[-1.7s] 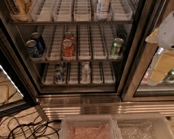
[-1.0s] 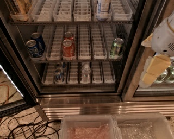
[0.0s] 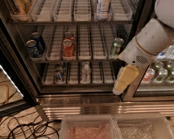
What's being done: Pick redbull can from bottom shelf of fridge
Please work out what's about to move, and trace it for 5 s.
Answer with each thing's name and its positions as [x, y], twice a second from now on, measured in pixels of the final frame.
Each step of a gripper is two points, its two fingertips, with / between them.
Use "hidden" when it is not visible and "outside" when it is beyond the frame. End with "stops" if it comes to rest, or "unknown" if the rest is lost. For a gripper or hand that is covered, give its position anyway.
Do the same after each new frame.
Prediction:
robot gripper: [115, 93]/[118, 57] [103, 105]/[108, 70] [94, 111]/[102, 78] [88, 113]/[99, 82] [81, 115]/[95, 86] [78, 114]/[92, 87] [74, 112]/[89, 87] [64, 107]/[78, 86] [58, 105]/[73, 85] [57, 103]/[72, 85] [56, 99]/[70, 82]

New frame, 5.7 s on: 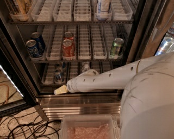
robot gripper: [55, 93]/[69, 78] [53, 91]/[66, 76] [49, 89]/[63, 74] [50, 86]/[64, 73] [50, 83]/[64, 71] [50, 81]/[64, 71] [51, 80]/[64, 71] [52, 78]/[63, 72] [54, 77]/[62, 72] [55, 76]/[62, 72] [56, 74]/[62, 70]

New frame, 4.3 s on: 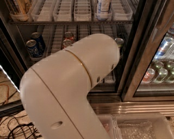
red bull can: hidden hidden hidden hidden hidden hidden [64, 76] [58, 82] [58, 86] [63, 93] [70, 106]
robot gripper: [55, 77]/[62, 73] [56, 74]/[62, 71] [56, 73]/[63, 70] [57, 73]/[63, 69] [57, 72]/[64, 69] [58, 75]/[66, 71] [60, 77]/[67, 74] [54, 83]/[61, 79] [54, 87]/[62, 83] [58, 93]/[67, 90] [65, 104]/[74, 102]

